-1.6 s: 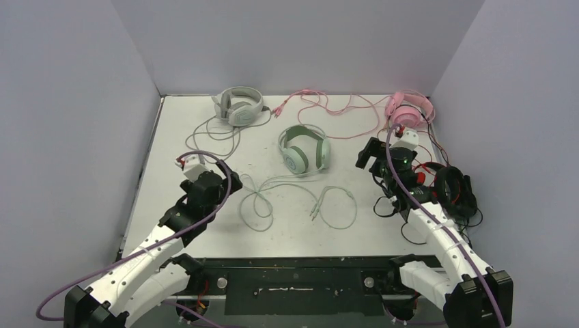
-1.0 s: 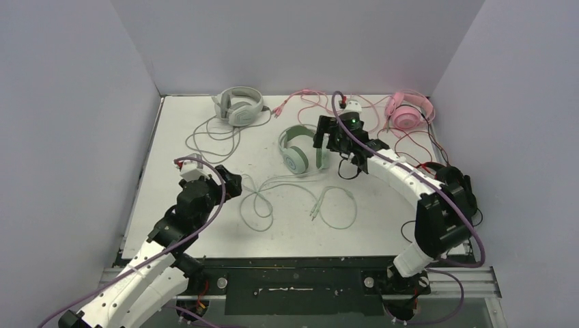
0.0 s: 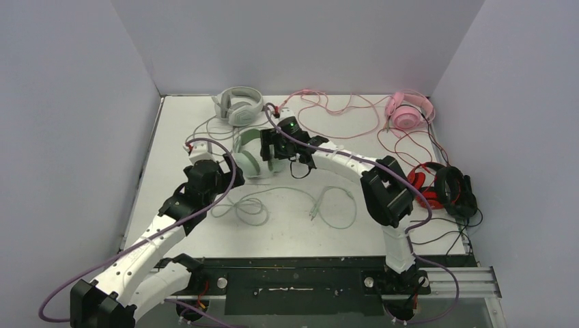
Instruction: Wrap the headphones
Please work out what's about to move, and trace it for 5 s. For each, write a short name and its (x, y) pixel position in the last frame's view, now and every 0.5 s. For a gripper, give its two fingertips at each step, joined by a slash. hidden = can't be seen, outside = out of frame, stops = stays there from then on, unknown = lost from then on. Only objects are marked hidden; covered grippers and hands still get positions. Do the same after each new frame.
mint green headphones: (255, 152) (252, 152) (250, 152) (248, 151) (248, 151) (248, 151) (248, 151) (248, 151) (248, 151) (235, 148) (213, 144)
pink headphones: (410, 110) (408, 110) (406, 111) (396, 115) (371, 124) (346, 133) (325, 148) (308, 168) (299, 177) stops
robot's left gripper: (215, 178)/(241, 170) (256, 185)/(279, 185) (317, 200)/(341, 210) (289, 188)/(312, 193) (228, 185)/(252, 180) (226, 171)/(250, 164) (223, 171)/(248, 165) (243, 172)/(267, 170) (259, 167)/(284, 167) (251, 172)/(274, 167) (210, 179)/(230, 166)
robot's right gripper: (264, 154)/(285, 150) (325, 123)/(349, 128) (387, 102)/(409, 115) (390, 91)/(413, 100) (388, 94)/(409, 103) (361, 113)/(368, 114) (302, 150)/(311, 145) (312, 177)/(337, 168) (331, 207)/(335, 207) (338, 209)/(340, 210) (347, 171)/(369, 180)

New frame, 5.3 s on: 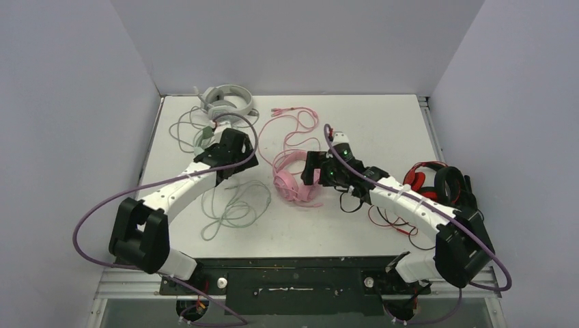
pink headphones: (299, 177) (302, 175) (318, 165) (318, 165) (320, 180) (321, 188) (320, 188) (322, 190) (320, 192) (312, 194) (309, 196)
robot's left gripper: (227, 168)/(251, 161) (252, 164)/(276, 163) (278, 152)/(300, 155) (286, 152)/(307, 155) (284, 185)/(302, 185) (277, 183)/(300, 181) (282, 184)/(299, 186) (292, 181)/(296, 182) (289, 176)/(293, 177) (280, 180)/(285, 181) (269, 179)/(288, 183)
robot's right gripper: (303, 177)/(329, 176) (317, 185)/(343, 185) (331, 170)/(359, 170) (323, 161)/(349, 169) (330, 170)/(355, 178) (329, 176)/(354, 180) (329, 182)/(355, 186) (330, 183)/(356, 186) (325, 180)/(351, 178) (321, 191)/(342, 187) (328, 193)/(337, 190)

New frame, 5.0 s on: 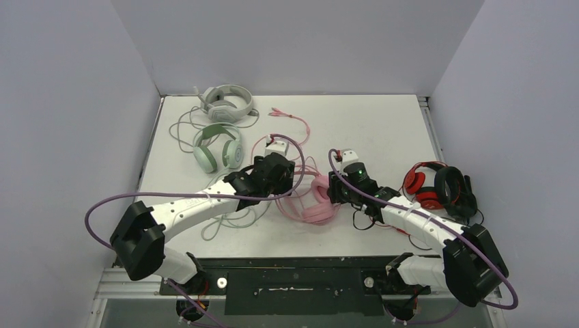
pink headphones: (308, 196) (307, 196) (306, 197) (295, 189) (285, 180) (287, 159) (292, 134) (289, 118) (284, 103) (286, 96) (298, 129)
robot's left gripper: (269, 179)/(288, 183) (265, 173)/(288, 180) (268, 174)/(282, 180) (271, 180)/(274, 181) (254, 176)/(257, 176) (231, 143)/(233, 143) (250, 122)/(253, 122) (259, 129)/(261, 128) (253, 135)/(255, 133) (259, 118)/(260, 116) (280, 138)/(281, 138)
robot's right gripper: (328, 193)/(337, 190) (327, 193)/(336, 190) (326, 193)/(334, 190) (321, 191)/(335, 187) (322, 180)/(346, 173) (324, 183)/(347, 174) (308, 191)/(322, 169) (291, 199)/(292, 196) (265, 207)/(266, 204) (286, 203)/(287, 201) (310, 175)/(312, 174)

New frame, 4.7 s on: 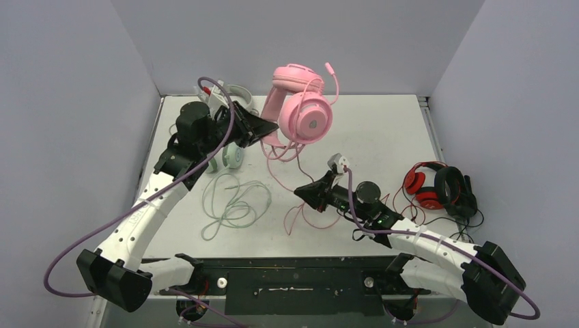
pink headphones: (299, 107) (298, 149) (298, 191) (283, 185) (274, 173) (275, 151) (277, 134) (280, 125) (281, 116) (276, 109) (274, 114)
robot's left gripper: (276, 126)/(277, 125) (276, 153)/(278, 154) (267, 163)/(269, 165) (256, 154)/(257, 156) (249, 145)/(251, 147) (248, 139)/(251, 140) (227, 118)/(231, 118) (228, 109)/(231, 109) (243, 112)/(246, 112) (239, 115)/(241, 113) (241, 135)/(243, 133)
robot's right gripper: (295, 190)/(297, 188) (319, 162)/(321, 161) (324, 162)/(327, 161) (318, 171)/(320, 169) (302, 173)/(304, 171) (324, 168)/(335, 164) (323, 185)/(339, 179) (320, 177)/(339, 165) (320, 184)/(338, 168) (326, 179)/(347, 167) (320, 162)/(342, 152)

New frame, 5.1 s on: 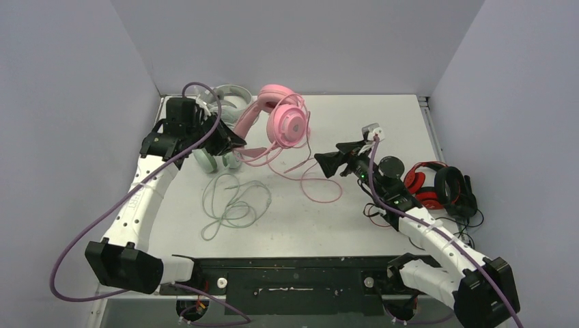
pink headphones: (274, 122) (279, 131) (282, 138) (291, 162) (296, 177) (296, 171) (295, 169) (285, 181) (275, 193) (270, 182) (263, 163)
robot's left gripper: (244, 144)/(245, 143) (251, 156)/(253, 155) (261, 151)/(263, 150) (266, 163)/(267, 162) (272, 169)/(274, 169) (287, 163)/(288, 163) (290, 158)/(291, 158) (274, 182)/(276, 184) (242, 165)/(244, 166) (241, 161)/(243, 163) (220, 144)/(223, 145)
robot's right gripper: (316, 154)/(337, 144) (306, 156)/(323, 145) (306, 160)/(314, 154) (321, 143)/(323, 141) (332, 139)/(335, 139) (310, 165)/(312, 164) (303, 183)/(305, 183) (317, 151)/(319, 150) (325, 165)/(327, 164) (320, 168)/(322, 167) (345, 155)/(348, 155)

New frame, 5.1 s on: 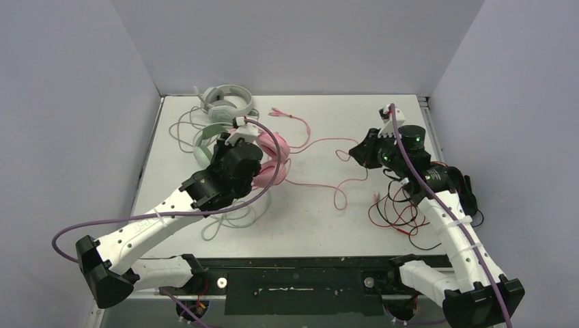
pink headphones: (262, 160) (276, 171) (286, 179) (272, 171) (260, 164) (261, 164) (262, 146) (257, 109) (237, 60) (197, 29) (170, 24)
robot's left gripper: (216, 145)/(219, 145) (228, 154)/(231, 154) (248, 156)/(250, 157) (197, 143)/(200, 142) (221, 158)/(224, 158) (230, 154)/(232, 155) (217, 134)/(221, 134) (212, 114)/(216, 114) (162, 38)/(166, 37) (110, 26)/(115, 23) (84, 40)/(89, 36)
robot's right gripper: (350, 152)/(353, 152) (376, 147)/(379, 148) (351, 161)/(354, 161) (369, 164)/(372, 165) (361, 122)/(364, 121) (355, 116)/(373, 113) (320, 167)/(341, 155) (285, 186)/(297, 165) (282, 197)/(285, 192) (356, 130)/(361, 131) (366, 91)/(393, 94)

